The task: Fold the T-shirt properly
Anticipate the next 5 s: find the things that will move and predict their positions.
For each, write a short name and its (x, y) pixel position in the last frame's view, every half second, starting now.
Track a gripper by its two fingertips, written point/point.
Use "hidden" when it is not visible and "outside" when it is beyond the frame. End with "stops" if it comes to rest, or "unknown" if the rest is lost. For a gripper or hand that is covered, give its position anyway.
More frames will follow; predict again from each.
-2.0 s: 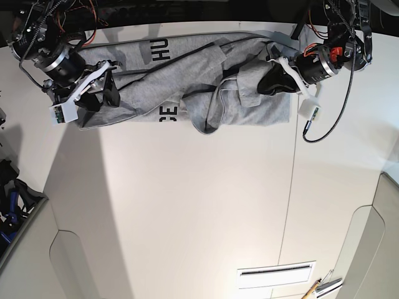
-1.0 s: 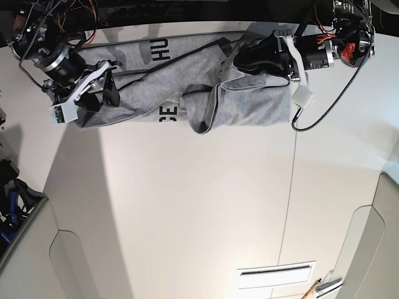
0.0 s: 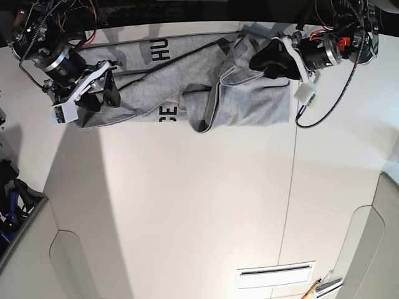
grey T-shirt with black lettering: (185, 81) (185, 81) (185, 81) (184, 80) (184, 80) (184, 80) (184, 84) (183, 87) (182, 90) (182, 92) (180, 95)
robot's left gripper: (260, 71)/(248, 62) (237, 65)/(236, 64) (236, 68)/(228, 55) (274, 73)/(274, 73) (279, 61)/(278, 61) (279, 61)/(278, 61) (278, 57)/(278, 56) (296, 83)/(295, 83) (279, 77)/(279, 77) (275, 61)/(275, 60) (283, 68)/(283, 68)
robot's right gripper: (111, 105)/(94, 108) (111, 105)/(94, 108) (118, 113)/(101, 117) (209, 151)/(208, 151) (272, 119)/(272, 119) (265, 110)/(265, 110) (255, 128)/(255, 128) (255, 138)/(255, 138) (275, 141)/(275, 141) (267, 132)/(267, 132) (264, 163)/(263, 163)

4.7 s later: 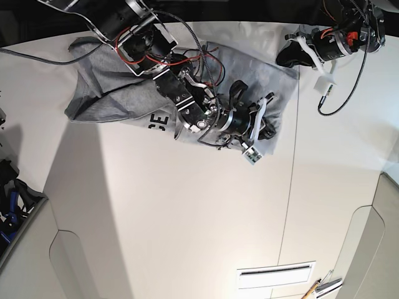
grey T-shirt with black lettering: (181, 93) (180, 96) (178, 99) (179, 100) (187, 94) (194, 89) (194, 88) (194, 89) (195, 89) (194, 90) (212, 90)
robot's left gripper: (278, 60)/(278, 59) (288, 92)/(288, 91) (266, 137)/(266, 136) (255, 112)/(255, 112) (277, 90)/(276, 89) (273, 84)/(273, 84) (273, 83)/(273, 83) (273, 84)/(273, 84) (270, 84)/(269, 84) (270, 95)/(270, 94) (294, 87)/(294, 87)
robot's right gripper: (264, 140)/(264, 140) (277, 183)/(276, 183) (173, 214)/(173, 214) (109, 139)/(109, 139) (78, 122)/(77, 122) (63, 97)/(43, 95) (90, 106)/(73, 103) (113, 104)/(100, 99) (120, 100)/(119, 100) (109, 118)/(108, 118) (158, 125)/(157, 124)

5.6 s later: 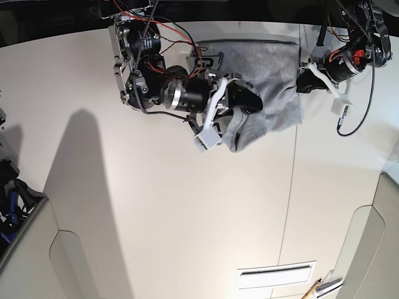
grey T-shirt with black lettering: (247, 88) (250, 89) (251, 87) (252, 87) (252, 87) (251, 88) (179, 90) (81, 92) (43, 97) stops
robot's left gripper: (294, 87)/(293, 87) (293, 87)/(293, 87) (293, 87)/(293, 87) (297, 89)/(296, 89) (328, 107)/(327, 107) (327, 107)/(327, 106) (327, 106)/(327, 106) (327, 107)/(327, 107) (327, 107)/(327, 107) (332, 112)/(331, 112) (354, 55)/(353, 55)
robot's right gripper: (257, 112)/(255, 113) (279, 109)/(271, 116) (294, 112)/(281, 123) (281, 140)/(269, 151) (273, 119)/(273, 120) (251, 88)/(251, 88) (200, 115)/(200, 115) (67, 98)/(67, 98) (43, 104)/(43, 104) (27, 153)/(27, 153) (50, 46)/(50, 46)

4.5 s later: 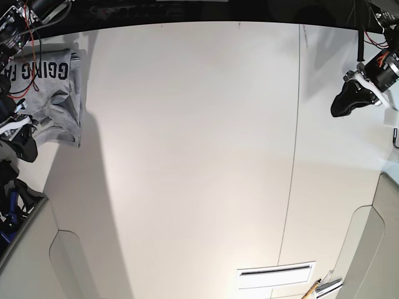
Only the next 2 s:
robot's left gripper: (334, 113)/(334, 113) (353, 48)/(352, 47) outside outside (255, 15)/(254, 14)
robot's right gripper: (26, 153)/(26, 153) (50, 37)/(50, 37) outside outside (135, 11)/(134, 11)

